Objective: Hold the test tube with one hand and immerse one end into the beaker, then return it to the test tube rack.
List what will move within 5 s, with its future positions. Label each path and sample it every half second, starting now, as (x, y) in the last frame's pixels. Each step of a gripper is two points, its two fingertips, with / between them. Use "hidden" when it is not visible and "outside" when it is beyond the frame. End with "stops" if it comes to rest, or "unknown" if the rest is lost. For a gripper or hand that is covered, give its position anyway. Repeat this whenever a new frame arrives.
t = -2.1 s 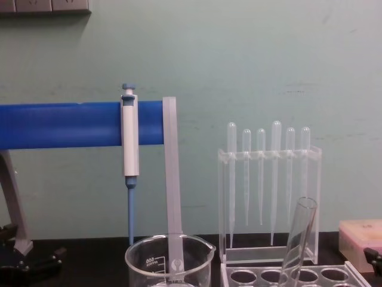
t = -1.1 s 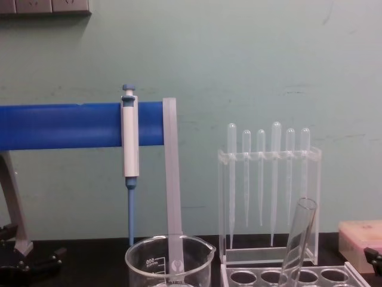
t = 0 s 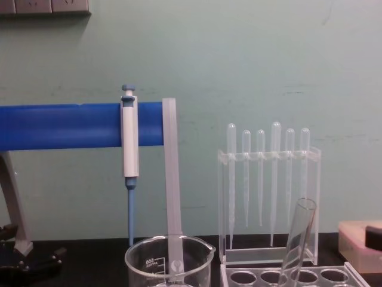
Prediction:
glass test tube: (291, 271) (291, 271) (291, 271) (291, 271) (292, 271) (292, 268) (291, 255) (283, 209) (251, 156) (211, 142) (194, 177)
robot's right gripper: (370, 239)/outside (328, 246)/(333, 201) (295, 249)/(303, 210) (286, 256)/(295, 214) (286, 247)/(292, 219) (291, 236)/(293, 226) (288, 222)/(290, 213) (279, 169)/(281, 163) (247, 108)/(250, 104) (187, 93)/(192, 89) (161, 136)/(165, 130)

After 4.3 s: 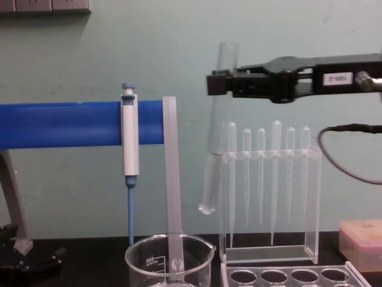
glass test tube: (218, 128) (201, 163) (184, 199) (167, 234) (171, 247) (174, 253) stops
robot's right gripper: (212, 86)/(216, 82) (166, 114)/(170, 109) (158, 170)/(163, 162) (156, 198)/(161, 189) (160, 214)/(165, 205) (165, 220)/(169, 211) stops

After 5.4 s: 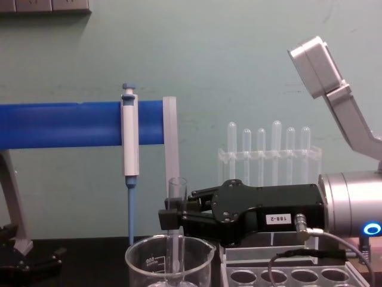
glass test tube: (175, 253) (175, 253) (175, 253) (175, 253) (175, 253) (175, 253) (175, 253) (175, 252) (173, 237) (175, 197) (195, 143)
robot's right gripper: (165, 219)/(169, 210) (165, 219)/(169, 210) (165, 219)/(169, 210) (165, 219)/(169, 210) (165, 219)/(169, 210) (165, 219)/(169, 210) (165, 219)/(169, 210) (165, 219)/(169, 210) (161, 203)/(165, 194) (167, 153)/(171, 146) (188, 100)/(192, 94)

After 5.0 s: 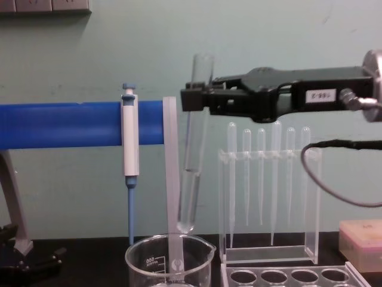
glass test tube: (195, 143) (248, 165) (301, 187) (297, 200) (293, 214) (289, 227) (289, 242) (289, 257) (291, 271) stops
robot's right gripper: (188, 100)/(192, 94) (255, 100)/(257, 93) (295, 144)/(297, 136) (299, 171)/(300, 162) (287, 172)/(289, 164) (283, 187)/(285, 179) (281, 213)/(283, 204) (282, 224)/(284, 214) (279, 228)/(283, 208) (274, 213)/(283, 174) (300, 142)/(326, 108)

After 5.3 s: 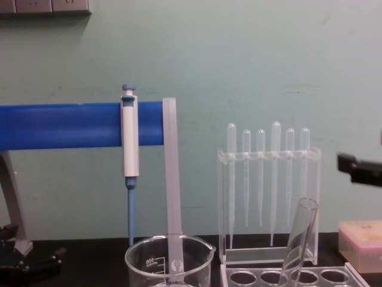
robot's right gripper: (346, 168)/outside (352, 206)/outside stops

